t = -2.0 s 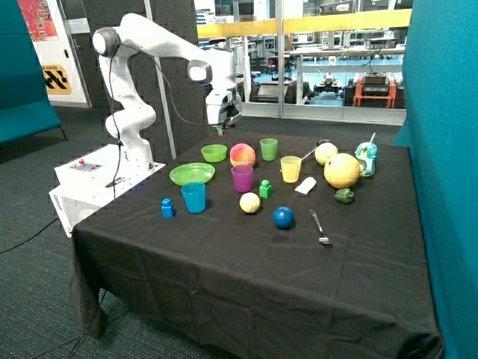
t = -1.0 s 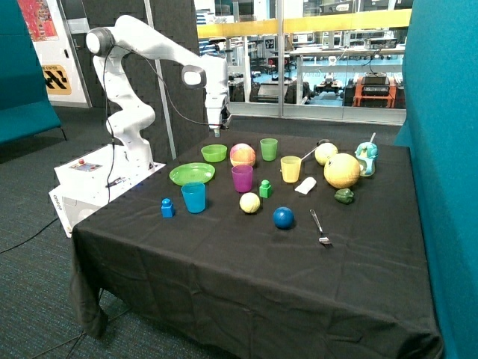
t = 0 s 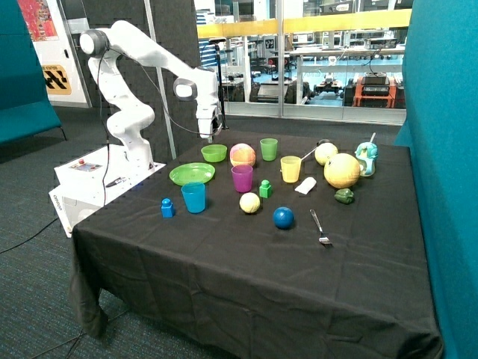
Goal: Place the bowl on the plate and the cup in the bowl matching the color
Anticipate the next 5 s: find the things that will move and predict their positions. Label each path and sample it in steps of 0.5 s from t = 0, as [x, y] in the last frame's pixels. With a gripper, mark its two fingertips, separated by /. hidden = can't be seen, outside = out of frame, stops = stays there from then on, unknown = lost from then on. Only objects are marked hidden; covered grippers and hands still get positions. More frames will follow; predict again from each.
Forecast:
gripper: [212, 142]/[212, 141] [209, 148]/[210, 147] [208, 151]/[209, 150] [209, 153]/[209, 151] [211, 155]/[212, 153] [213, 156]/[214, 154] [213, 158]/[214, 155] [214, 158]/[215, 156] [215, 158]/[216, 157] [216, 157]/[216, 157] [222, 150]/[222, 150]

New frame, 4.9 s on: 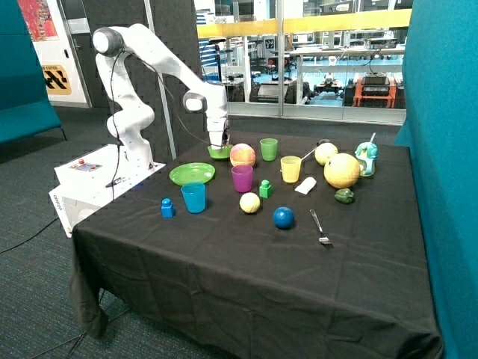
green bowl: [220, 150] [222, 143] [214, 143] [201, 149] [197, 156] [195, 162] [193, 168] stops
gripper: [220, 152]/[220, 152] [224, 144]/[224, 144] [212, 143]/[212, 142] [196, 150]/[196, 150] [185, 162]/[186, 162] [184, 168]/[184, 168] [188, 169]/[188, 169] [189, 170]/[189, 169] [189, 169]/[190, 168] [197, 161]/[198, 160] [216, 151]/[216, 150]

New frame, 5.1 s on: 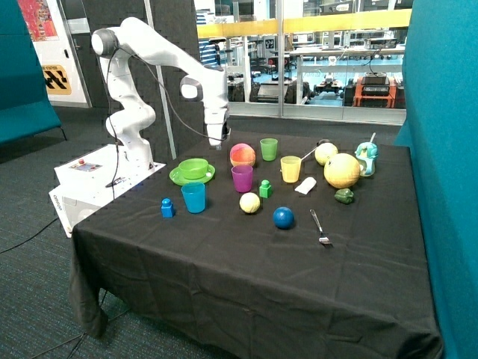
gripper: [220, 149]/[220, 147] [239, 138]/[240, 134] [248, 135]/[250, 130] [249, 138]/[255, 132] [254, 141]/[260, 136] [261, 144]/[266, 139] [265, 147]/[270, 142] [266, 151]/[271, 145] [265, 153]/[270, 147] [266, 151]/[267, 150] [266, 150]/[266, 150]

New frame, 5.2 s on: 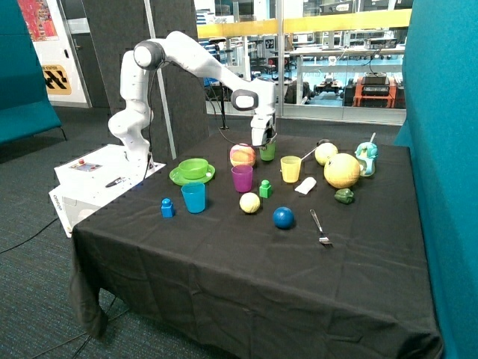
green cup: [267, 149] [267, 144] [263, 135] [256, 130] [240, 133] [225, 136] [210, 140] [201, 146] [196, 151] [194, 156] [192, 160]
gripper: [266, 150]/[266, 150] [266, 145]/[266, 144] [262, 135]/[262, 135] [255, 129]/[255, 129] [242, 130]/[242, 130] [225, 132]/[225, 131] [209, 139]/[209, 138] [199, 145]/[199, 145] [195, 151]/[195, 151] [193, 156]/[193, 156] [191, 161]/[191, 161]

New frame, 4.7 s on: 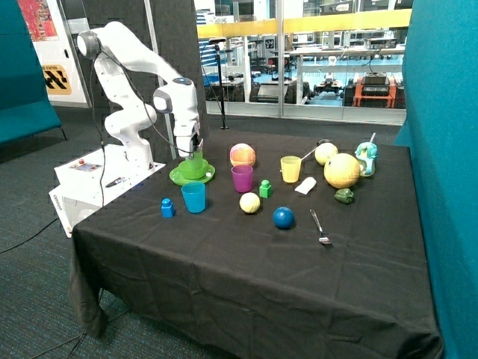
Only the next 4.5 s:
gripper: [192, 159]/[192, 159] [190, 163]/[191, 162] [190, 164]/[190, 163] [190, 164]/[190, 164] [190, 165]/[191, 163] [192, 162]/[193, 160] [198, 153]/[199, 151] [208, 144]/[210, 141] [204, 142]/[208, 137] [201, 143]/[206, 137]

